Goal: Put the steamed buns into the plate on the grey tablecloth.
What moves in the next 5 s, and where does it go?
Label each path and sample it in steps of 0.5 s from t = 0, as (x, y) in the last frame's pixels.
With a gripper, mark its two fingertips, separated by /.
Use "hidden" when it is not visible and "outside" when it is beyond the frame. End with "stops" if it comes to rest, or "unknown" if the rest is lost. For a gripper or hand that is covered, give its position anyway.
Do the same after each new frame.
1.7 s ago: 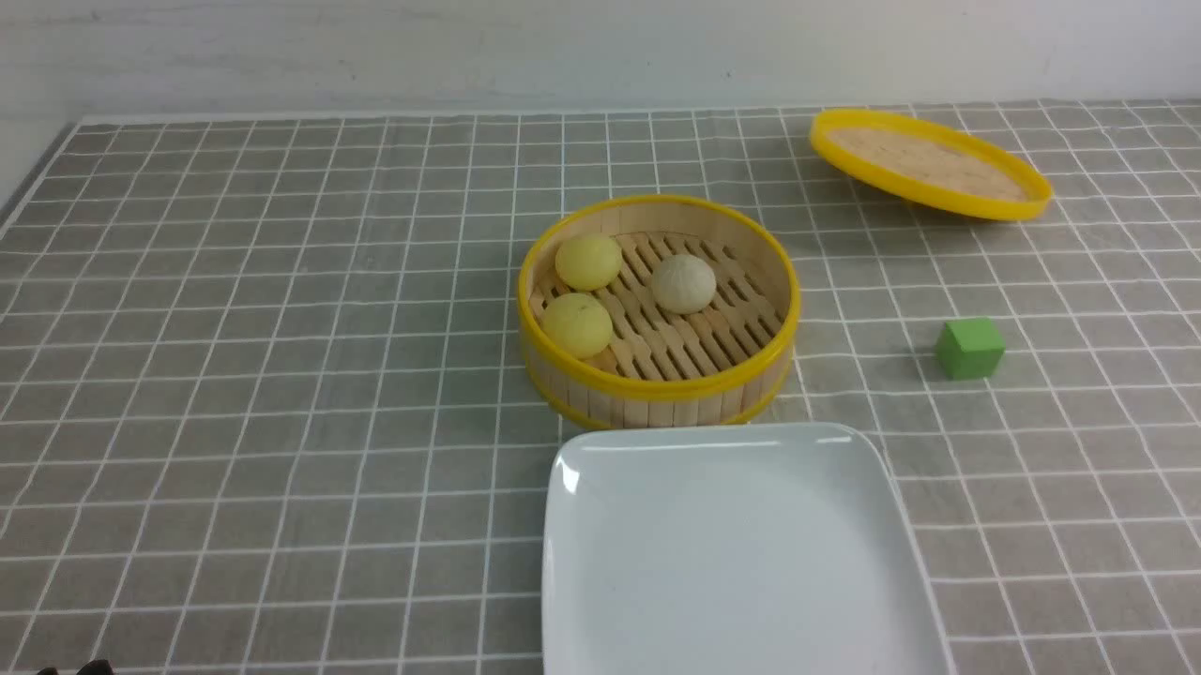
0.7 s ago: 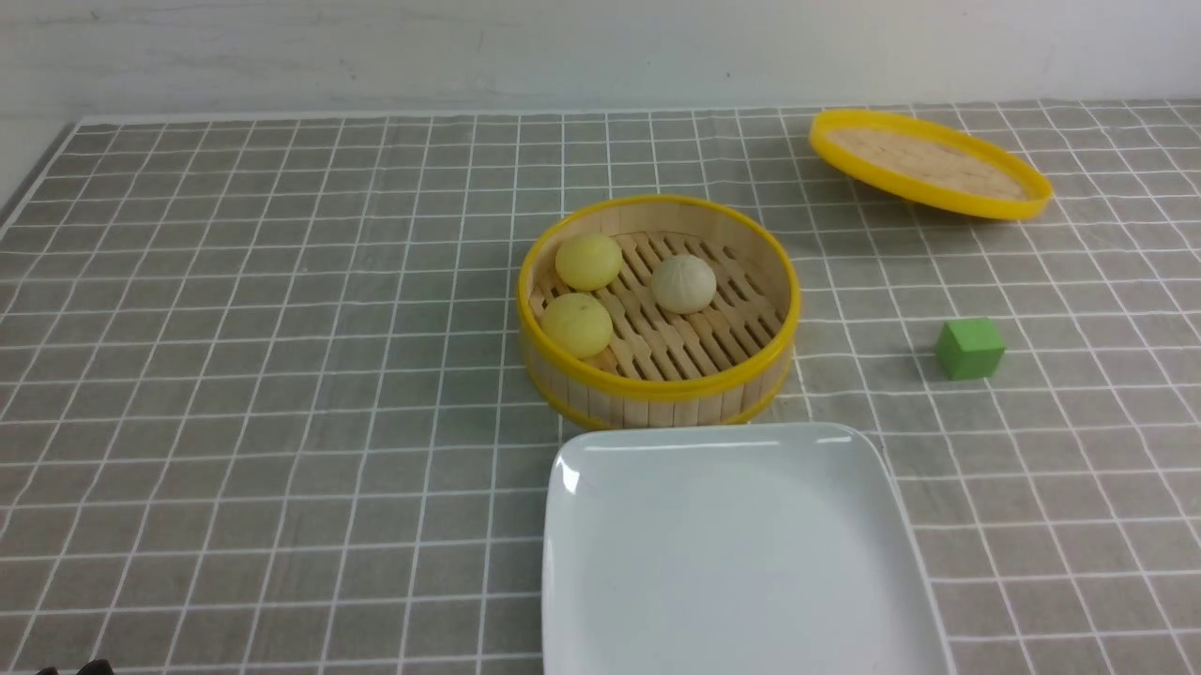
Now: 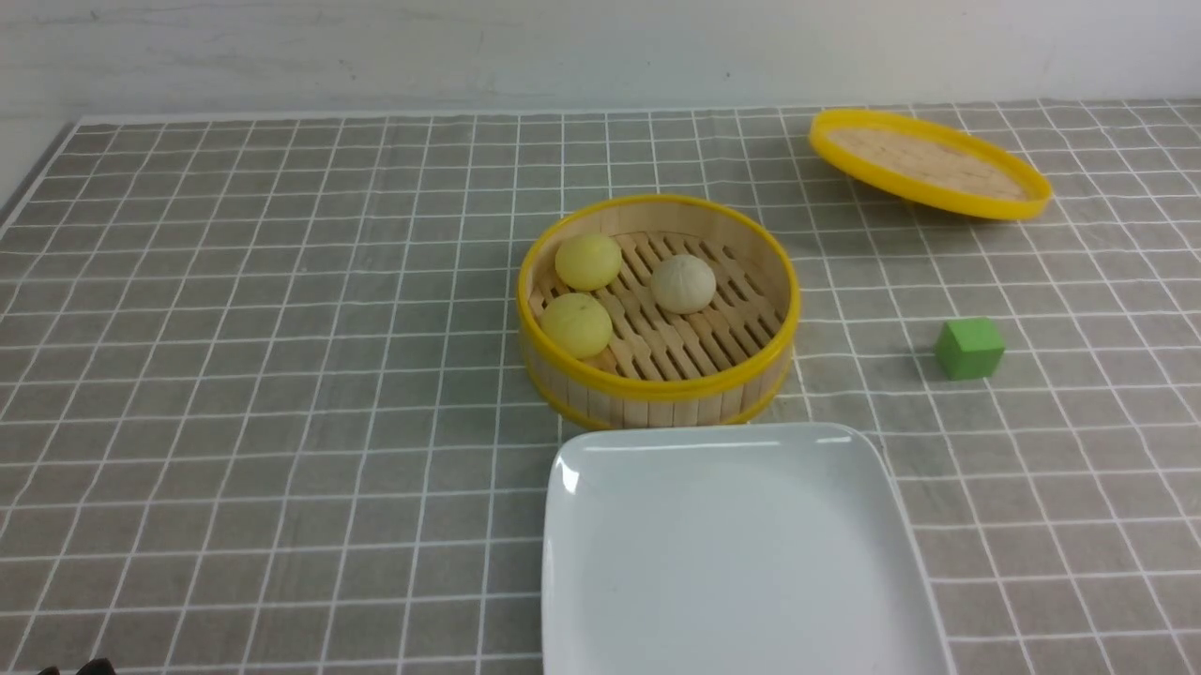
yellow steamed bun: (576, 326) (576, 326) (576, 326) (576, 326) (576, 326) (584, 303) (604, 246) (646, 360) (676, 588) (655, 597) (657, 600)
robot's left gripper: outside outside/(184, 666) (181, 533)/(181, 533) (465, 356)/(472, 355) (587, 269)/(629, 275) (563, 318)/(602, 326) (591, 193)/(593, 194) (631, 486)/(635, 487) (638, 472)/(706, 492) (562, 199)/(619, 195) (583, 273)/(599, 273)
robot's right gripper: outside outside outside (1070, 523)/(1072, 523) (1055, 537)/(1058, 537) stops

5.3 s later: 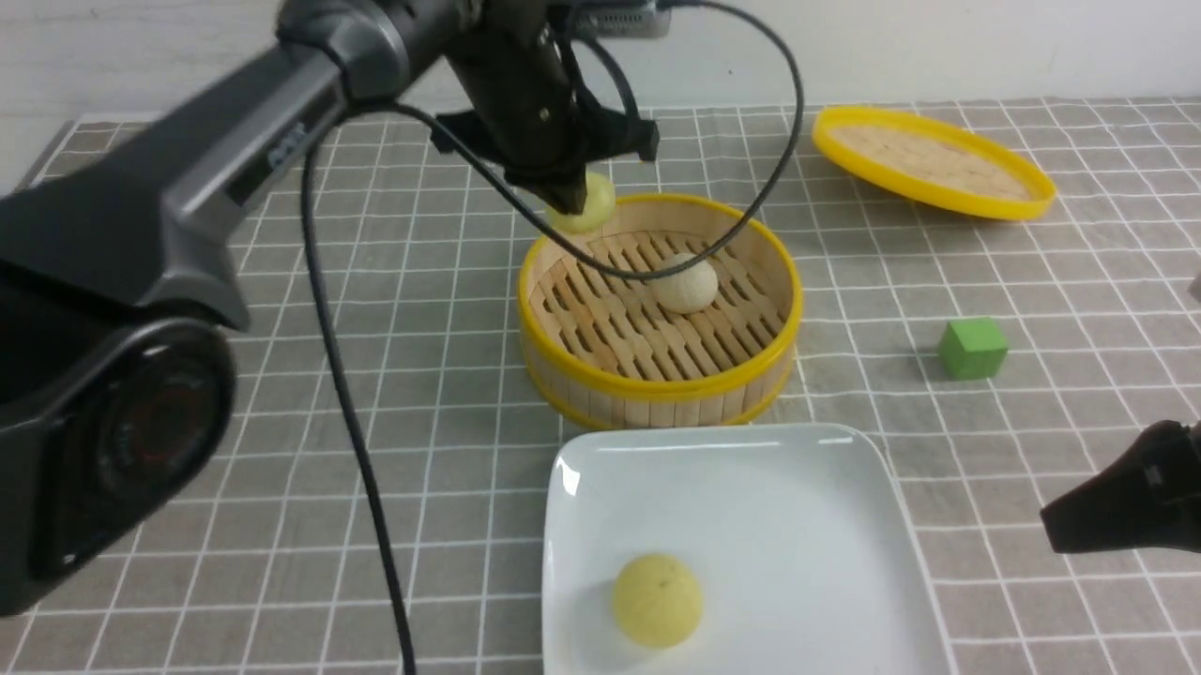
yellow steamed bun: (582, 201) (651, 349) (721, 497) (713, 536) stops
white steamed bun: (683, 283) hidden hidden (683, 283) (683, 283) (683, 283) (686, 283) (747, 338) (845, 429) (862, 588) (851, 629)
robot's left gripper: (572, 197)/(573, 197) (587, 327)/(589, 327) (708, 492)/(714, 495) (602, 359)/(650, 382) (262, 281)/(264, 281) (190, 408)/(192, 408) (203, 395)/(205, 395) (204, 389)/(207, 389) (205, 388)/(208, 388) (208, 375)/(214, 375) (209, 373)/(216, 372)
robot's right gripper: (1049, 532)/(1061, 532) (1048, 532)/(1062, 532) (1047, 530)/(1061, 531) (1045, 529)/(1060, 530) (1030, 440)/(1031, 440) (762, 313)/(781, 307) (657, 266)/(703, 255) (700, 218)/(704, 217) (881, 131)/(887, 131) (828, 604)/(847, 597) (851, 597)/(896, 573)

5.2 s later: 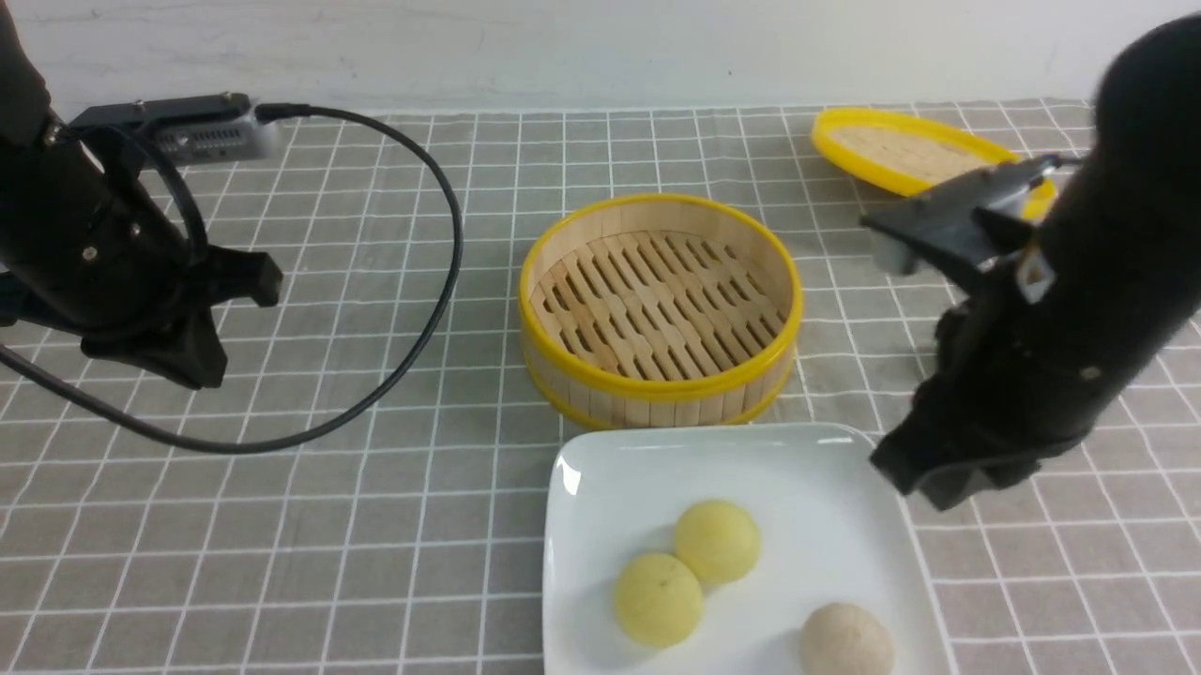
robot's left gripper: (210, 372)/(218, 372) (209, 370)/(220, 369) (210, 364)/(223, 364) (209, 365)/(224, 364) (208, 365)/(226, 364) (181, 357)/(200, 356) outside outside (14, 604)/(20, 604) (2, 585)/(10, 585) outside
robot's right gripper: (921, 497)/(936, 488) outside outside outside outside outside outside stops

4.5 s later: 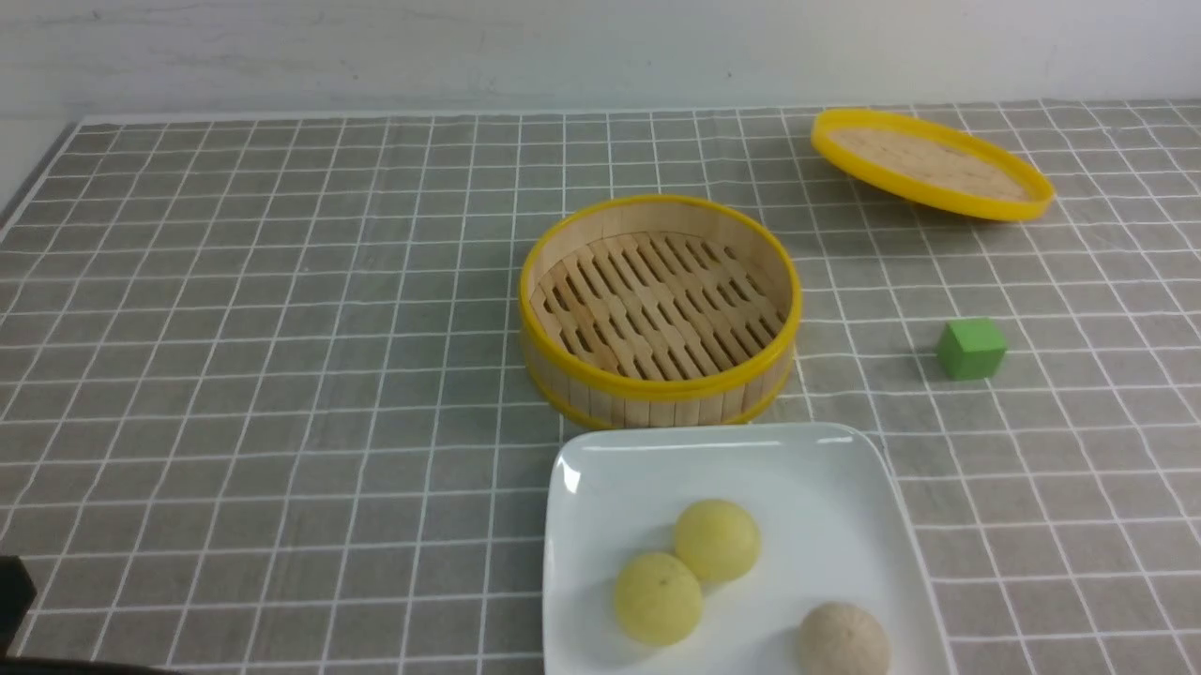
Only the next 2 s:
robot's left gripper: (2, 585)/(10, 585) outside outside outside outside

